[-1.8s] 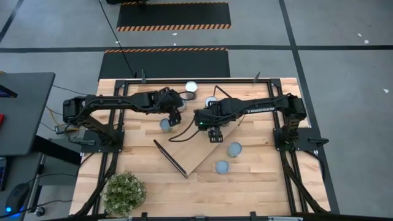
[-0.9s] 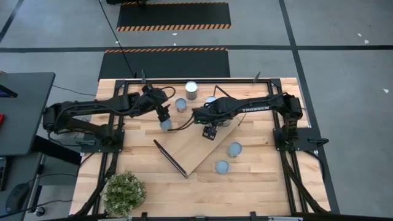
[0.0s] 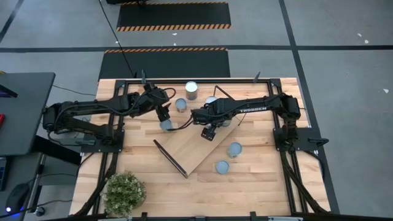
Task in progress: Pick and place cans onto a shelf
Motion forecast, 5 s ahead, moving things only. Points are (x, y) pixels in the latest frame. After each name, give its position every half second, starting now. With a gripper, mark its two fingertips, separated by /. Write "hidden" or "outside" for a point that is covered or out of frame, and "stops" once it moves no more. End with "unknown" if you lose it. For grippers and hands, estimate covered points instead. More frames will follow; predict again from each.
robot's left gripper: (166, 92)/(171, 102) (169, 96)/(174, 107) (169, 97)/(174, 108) (169, 98)/(174, 108) (170, 99)/(174, 109) (175, 90)/(180, 100) (185, 87)/(190, 97) (191, 79)/(198, 92) (190, 79)/(197, 90) (192, 81)/(199, 90) (192, 83)/(199, 93)
robot's right gripper: (209, 131)/(216, 117) (207, 128)/(214, 113) (204, 120)/(209, 105) (207, 117)/(213, 102) (209, 115)/(213, 99) (216, 113)/(223, 97) (221, 117)/(228, 102) (218, 119)/(224, 103) stops

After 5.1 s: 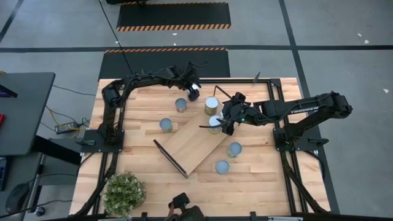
tall tin can: (193, 90) (194, 98) (194, 107) (195, 120) (197, 125) (198, 123) (198, 122) (198, 122) (199, 122) (199, 122) (203, 120)
robot's left gripper: (191, 83)/(198, 94) (192, 87)/(197, 96) (193, 90)/(194, 101) (198, 114)/(195, 125) (201, 120)/(197, 132) (201, 116)/(196, 131) (200, 113)/(195, 128) (201, 116)/(196, 131) (200, 115)/(195, 130) (199, 110)/(195, 125) (203, 106)/(199, 122)

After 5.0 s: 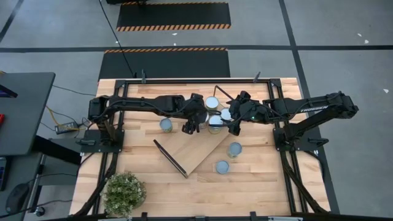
robot's left gripper: (203, 106)/(199, 122) (201, 100)/(198, 115) (196, 106)/(192, 122) (187, 102)/(187, 119) (182, 100)/(184, 117) (181, 102)/(183, 118) (181, 102)/(183, 118) (181, 101)/(183, 117) (177, 103)/(179, 119) stops
robot's right gripper: (221, 120)/(226, 104) (221, 120)/(226, 104) (221, 124)/(225, 108) (226, 143)/(227, 126) (230, 153)/(229, 137) (233, 158)/(231, 141) (233, 156)/(232, 144) (217, 154)/(215, 141) (207, 150)/(203, 138) (205, 145)/(200, 132) (205, 142)/(200, 127)

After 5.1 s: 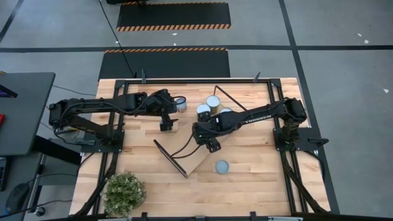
robot's left gripper: (176, 103)/(178, 119) (180, 106)/(182, 121) (190, 119)/(189, 135) (198, 124)/(197, 140) (201, 121)/(201, 136) (196, 118)/(195, 134) (182, 103)/(187, 117) (174, 102)/(180, 114) (176, 101)/(182, 112) (180, 100)/(186, 111) (180, 98)/(185, 107)
robot's right gripper: (205, 141)/(200, 126) (207, 141)/(203, 125) (217, 145)/(215, 128) (220, 143)/(220, 126) stops

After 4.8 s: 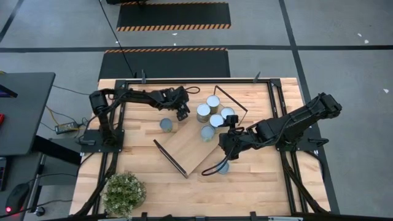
short pink-labelled can: (182, 106) (184, 118) (189, 138) (194, 143) (196, 147) (196, 148) hidden hidden hidden (195, 146) (197, 145)
robot's left gripper: (181, 100)/(185, 109) (184, 113)/(187, 123) (191, 131)/(192, 143) (197, 138)/(198, 150) (198, 141)/(198, 153) (200, 139)/(200, 155) (198, 136)/(197, 152) (195, 134)/(193, 151) (194, 131)/(192, 147) (194, 132)/(192, 148) (196, 129)/(195, 146)

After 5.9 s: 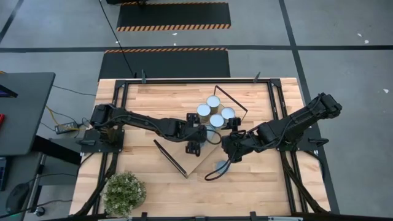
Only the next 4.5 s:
robot's left gripper: (200, 124)/(200, 139) (199, 124)/(199, 140) (187, 121)/(187, 137) (177, 115)/(179, 130) (161, 113)/(165, 127) (154, 110)/(159, 124) (150, 117)/(153, 130) (160, 118)/(162, 132) (168, 118)/(170, 131) (171, 116)/(173, 126)
robot's right gripper: (222, 147)/(221, 130) (222, 147)/(221, 130) (225, 151)/(224, 135) (226, 154)/(225, 138) (225, 155)/(224, 139) stops

